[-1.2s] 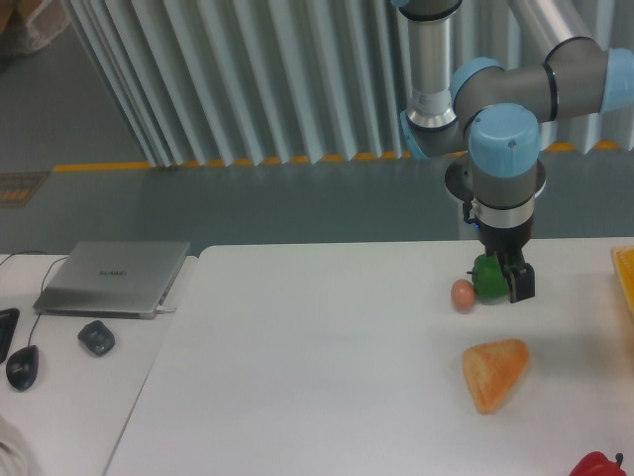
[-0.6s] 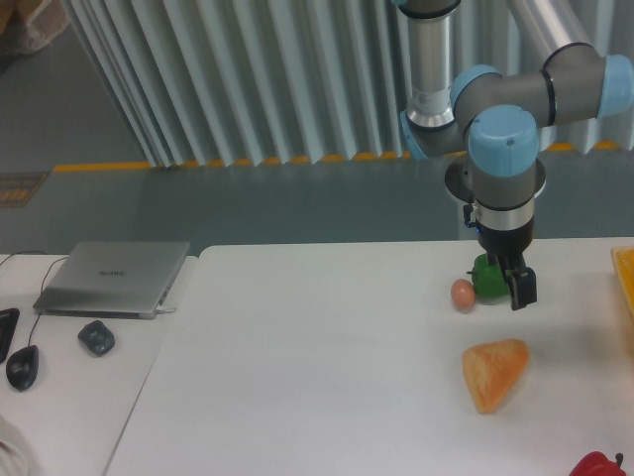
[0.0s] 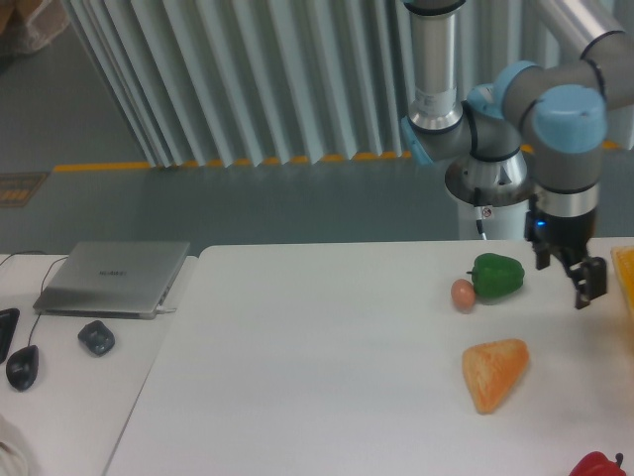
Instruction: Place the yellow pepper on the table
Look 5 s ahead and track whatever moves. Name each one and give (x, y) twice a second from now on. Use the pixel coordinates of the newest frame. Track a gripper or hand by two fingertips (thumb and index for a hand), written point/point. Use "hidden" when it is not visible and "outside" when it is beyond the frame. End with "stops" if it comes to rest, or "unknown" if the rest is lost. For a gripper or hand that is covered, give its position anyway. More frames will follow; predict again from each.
black computer mouse: (22, 367) (22, 367) (22, 367) (22, 367) (23, 367) (31, 363) (32, 362) (33, 361) (35, 359) stops
human hand: outside outside outside outside (0, 369)/(4, 352) (7, 357)/(20, 342) (8, 356)/(21, 341) (9, 355)/(22, 340) (11, 353)/(24, 338) stops
gripper: (577, 305)/(541, 270) outside/(599, 265) outside outside outside outside outside outside outside outside outside

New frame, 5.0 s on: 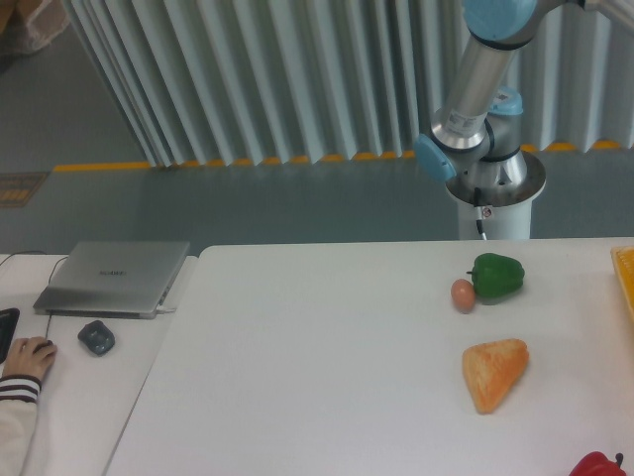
yellow bell pepper: hidden hidden hidden (601, 306) (555, 337) (564, 366) (564, 381) (571, 390) (577, 391) stops
gripper: outside outside outside (618, 307)/(595, 294) (564, 340)/(542, 329) (579, 361)/(557, 351) (579, 387)/(556, 375) (596, 387)/(542, 360) (604, 378)/(549, 352) (614, 355)/(562, 325) (610, 313)/(560, 285)

